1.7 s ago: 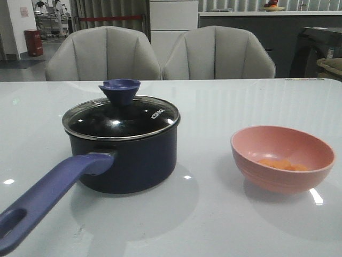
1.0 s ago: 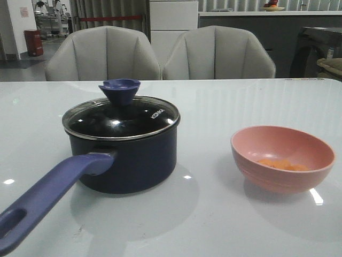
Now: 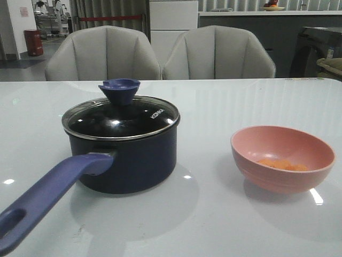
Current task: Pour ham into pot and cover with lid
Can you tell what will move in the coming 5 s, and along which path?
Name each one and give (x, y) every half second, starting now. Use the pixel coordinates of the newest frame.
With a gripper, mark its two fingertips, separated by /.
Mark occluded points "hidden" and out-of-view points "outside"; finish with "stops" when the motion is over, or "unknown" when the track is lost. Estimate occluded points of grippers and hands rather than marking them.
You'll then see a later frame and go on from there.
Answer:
left gripper: outside outside outside outside outside (73, 55)/(130, 55) (82, 67)/(140, 67) (93, 89)/(151, 90) (95, 101)/(152, 103) (100, 100)/(149, 102) (106, 98)/(148, 98)

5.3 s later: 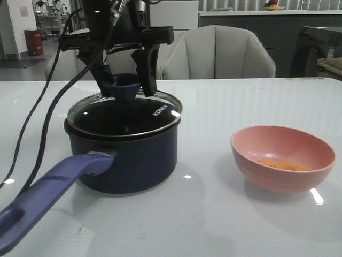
glass lid with blue knob: (125, 110) (110, 95) (54, 86) (14, 122) (9, 154) (11, 166) stops
left gripper: (108, 96)/(150, 95) (92, 80)/(134, 79) (38, 67)/(82, 68) outside outside (0, 154)/(1, 154) (0, 128)/(2, 128) outside outside outside outside

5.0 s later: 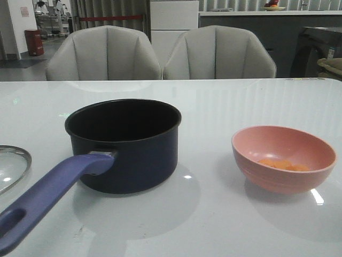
pink bowl: (283, 159) (283, 159) (283, 159) (283, 159) (283, 159) (282, 158) (234, 120) (187, 83) (148, 51) (126, 34) (134, 40)
orange ham slices: (283, 166) (283, 166) (283, 166) (283, 166) (283, 166) (282, 165) (235, 133) (188, 101) (150, 74) (130, 59) (135, 68)
right gripper: outside outside outside outside outside (307, 166)/(332, 172) (261, 123)/(283, 125) (215, 81)/(234, 77) (176, 46)/(192, 38) (155, 23)/(170, 20) (159, 31)/(175, 28)

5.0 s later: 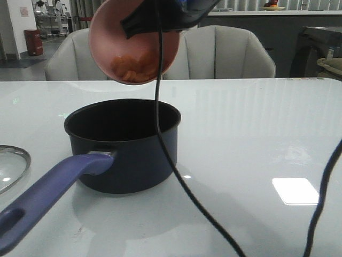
pink bowl: (134, 40) (132, 38) (130, 35) (124, 37) (112, 45) (101, 47) (104, 22) (104, 31) (133, 31) (180, 25) (228, 21)
orange ham slices: (135, 69) (133, 66) (131, 64) (124, 67) (112, 78) (102, 81) (105, 47) (116, 89) hidden hidden hidden
right gripper: (159, 31)/(175, 28) (159, 29)/(175, 25) (159, 27)/(174, 23) (156, 29)/(171, 25) (149, 35)/(165, 32) (140, 37)/(156, 36) (133, 23)/(151, 21) (125, 49)/(141, 51) (154, 47)/(169, 48) (204, 27)/(221, 27) (255, 12)/(273, 10)

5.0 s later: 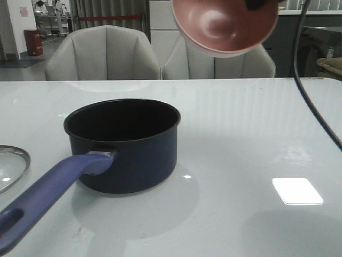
pink bowl: (224, 19) (293, 76) (300, 127) (297, 147) (296, 155) stops
right gripper: (251, 9)/(270, 6) (324, 82)/(341, 89) (331, 132)/(341, 138) (320, 145)/(341, 151) (311, 109)/(341, 111) outside outside outside outside outside outside

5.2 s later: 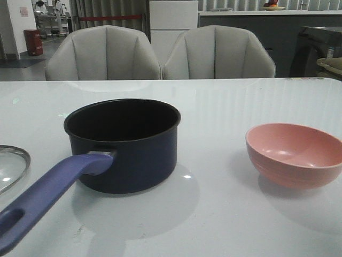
glass lid with blue knob: (12, 167) (12, 167) (12, 167) (12, 167) (12, 167) (12, 167) (13, 157) (15, 132) (17, 107) (39, 94) (85, 94)
left gripper: outside outside outside outside outside outside outside outside outside (19, 78)/(44, 79) (63, 78)/(96, 80)

